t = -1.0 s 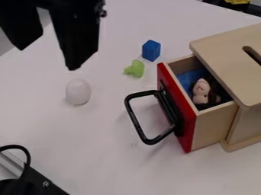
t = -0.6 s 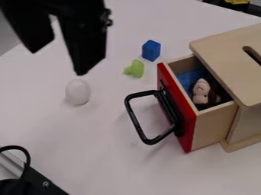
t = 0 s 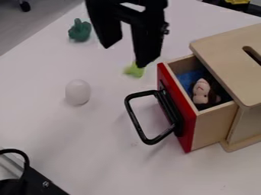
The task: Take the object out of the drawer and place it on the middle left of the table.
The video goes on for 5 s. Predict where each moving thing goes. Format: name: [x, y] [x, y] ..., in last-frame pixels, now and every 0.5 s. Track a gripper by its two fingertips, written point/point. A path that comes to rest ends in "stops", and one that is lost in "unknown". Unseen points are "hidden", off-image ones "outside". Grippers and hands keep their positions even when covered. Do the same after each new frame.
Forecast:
plush monkey toy: [205, 93] [205, 93] [205, 93] [205, 93] [207, 96] [203, 82] [196, 57] [138, 10] [99, 0] [99, 16] [98, 32]
black robot gripper: [106, 48]/[141, 67] [138, 51]/[168, 70] [166, 69]/[192, 87] [185, 84]/[209, 103] [194, 91]/[209, 103] [192, 78]/[201, 86] [183, 52]/[191, 58] outside outside outside outside

